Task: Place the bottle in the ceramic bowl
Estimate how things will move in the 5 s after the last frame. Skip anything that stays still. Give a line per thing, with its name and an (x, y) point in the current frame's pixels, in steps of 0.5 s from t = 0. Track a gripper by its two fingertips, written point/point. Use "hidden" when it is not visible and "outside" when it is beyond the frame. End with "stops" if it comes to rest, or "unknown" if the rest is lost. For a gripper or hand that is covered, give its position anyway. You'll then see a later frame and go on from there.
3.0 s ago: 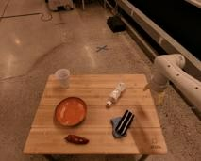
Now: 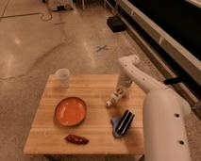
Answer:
clear plastic bottle with white cap: (116, 94) (108, 100) (100, 106) (92, 111) (84, 117) (73, 116) (63, 115) (63, 109) (64, 107) stops
robot gripper: (115, 91)/(125, 96) (106, 96)/(116, 100) (97, 101)/(108, 105) (88, 106)/(99, 109) (79, 111)/(90, 113) (70, 110)/(81, 112) (60, 110)/(71, 111) (60, 102)/(71, 104) (61, 101)/(72, 102) stops

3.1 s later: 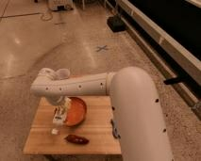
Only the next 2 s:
clear plastic bottle with white cap: (61, 115) (63, 109) (65, 107) stops
robot gripper: (58, 110)/(69, 110) (60, 102)/(71, 104) (61, 101)/(72, 102) stops

